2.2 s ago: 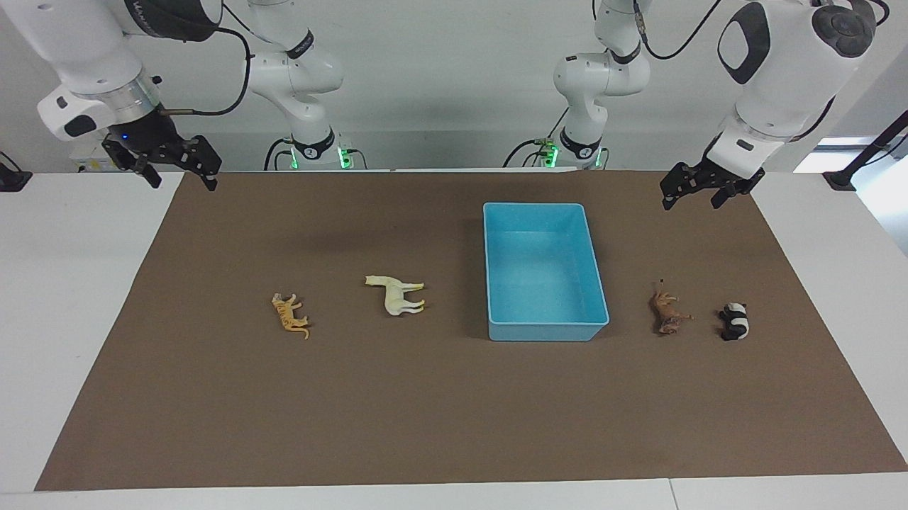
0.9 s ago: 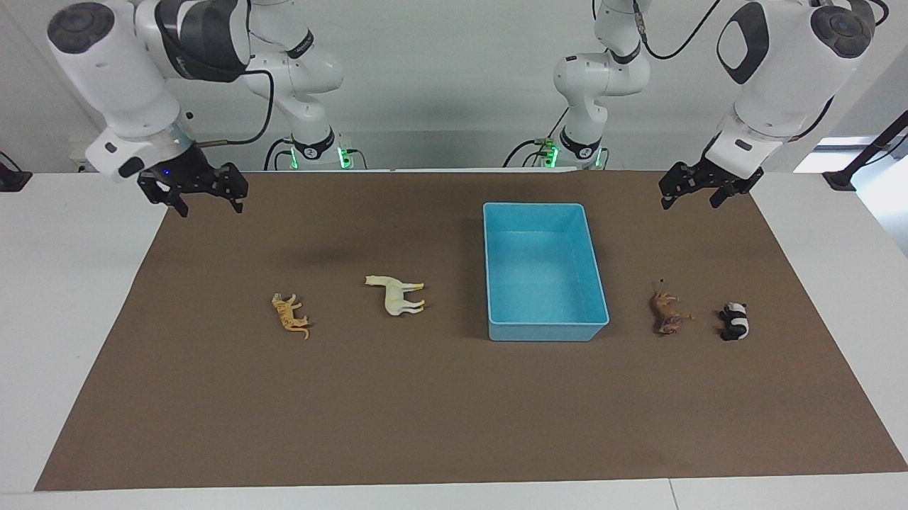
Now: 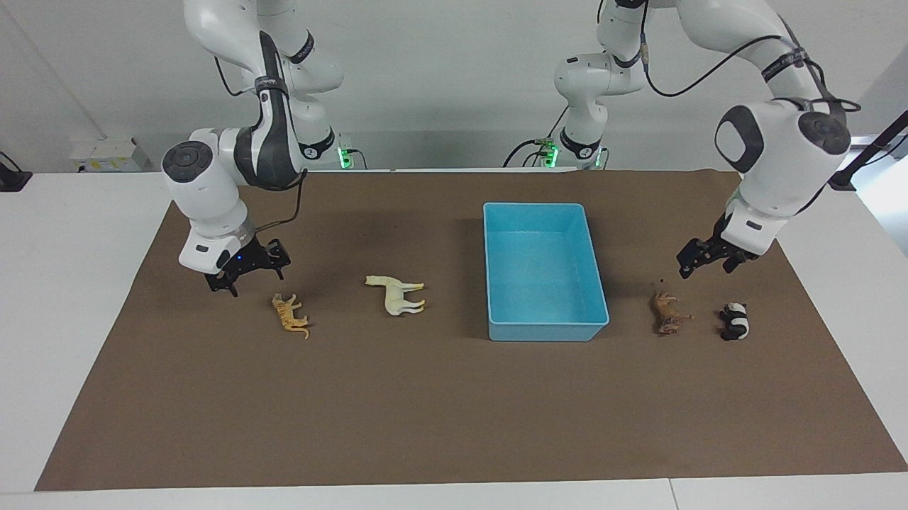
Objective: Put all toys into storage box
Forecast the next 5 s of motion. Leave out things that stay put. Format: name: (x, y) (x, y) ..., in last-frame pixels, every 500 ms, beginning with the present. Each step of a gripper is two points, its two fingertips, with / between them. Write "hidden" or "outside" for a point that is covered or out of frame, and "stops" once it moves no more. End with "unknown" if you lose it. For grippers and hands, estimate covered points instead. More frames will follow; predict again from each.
orange toy tiger: (291, 315) (291, 315) (291, 315) (291, 315) (291, 315) (293, 316) (295, 313) (338, 283) (460, 261) (536, 261) (539, 270)
brown toy lion: (667, 313) (667, 313) (667, 314) (670, 313) (665, 300) (607, 274) (533, 268) stops
robot's left gripper: (687, 274)/(727, 268) (663, 304)/(699, 298) (651, 314)/(686, 309) (659, 315)/(677, 312) (659, 300)/(670, 298) (558, 258)/(564, 256) (530, 255)/(565, 245) (653, 277)/(694, 270) (728, 322)/(770, 316) (735, 337)/(774, 331) (721, 337)/(759, 331)
robot's right gripper: (237, 294)/(279, 279) (250, 306)/(290, 289) (274, 319)/(311, 301) (276, 321)/(311, 304) (279, 320)/(299, 310) (283, 319)/(296, 313) (279, 320)/(294, 313) (361, 265)/(378, 261) (487, 243)/(503, 242) (537, 254)/(551, 254) (503, 254)/(544, 256)

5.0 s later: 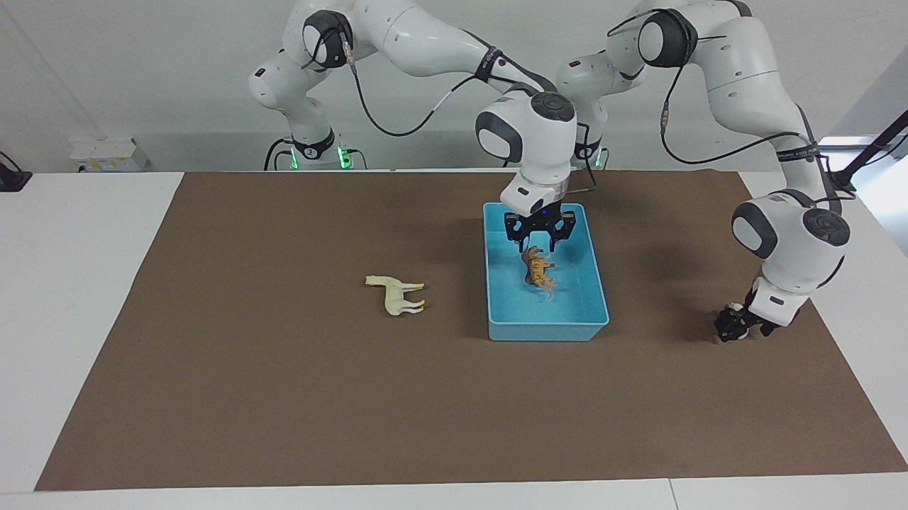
orange toy tiger: (538, 269) (561, 292) (566, 296) stops
cream toy horse: (396, 295) (396, 295) (396, 295) (396, 295) (397, 297) (402, 294) (427, 278) (502, 254) (546, 267) (538, 283) (538, 283)
brown toy lion: (535, 265) (535, 265) (535, 265) (535, 265) (535, 262) (536, 256) (536, 256) (536, 256) (537, 253) (539, 244) (542, 242)
black and white toy panda: (731, 323) (727, 323) (711, 316) (635, 298) (547, 287) (523, 294) (521, 295) stops
robot's left gripper: (722, 337)/(760, 331) (717, 332)/(747, 327) (723, 323)/(738, 320) (633, 309)/(647, 301) (543, 288)/(557, 280) (576, 274)/(611, 258) (667, 202)/(711, 198) stops
robot's right gripper: (505, 254)/(545, 256) (421, 276)/(468, 281) (375, 304)/(416, 306) (373, 292)/(411, 292) (370, 300)/(408, 299) (383, 304)/(399, 303) (420, 274)/(438, 274) (523, 251)/(542, 249) (528, 264)/(557, 263) (491, 255)/(537, 258) (309, 298)/(365, 298)

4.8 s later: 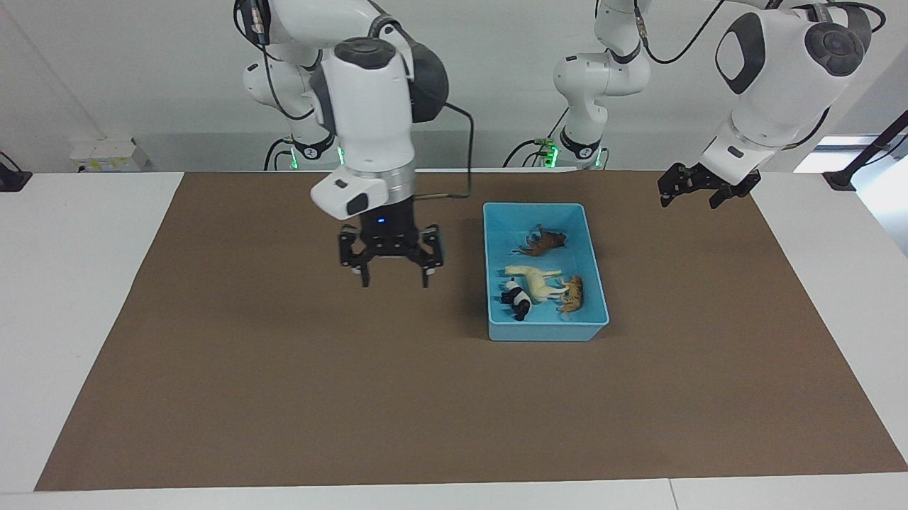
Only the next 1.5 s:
robot's right gripper: (371, 283)/(425, 284) (223, 291)/(279, 289) (152, 244)/(208, 241) (142, 186)/(196, 184)

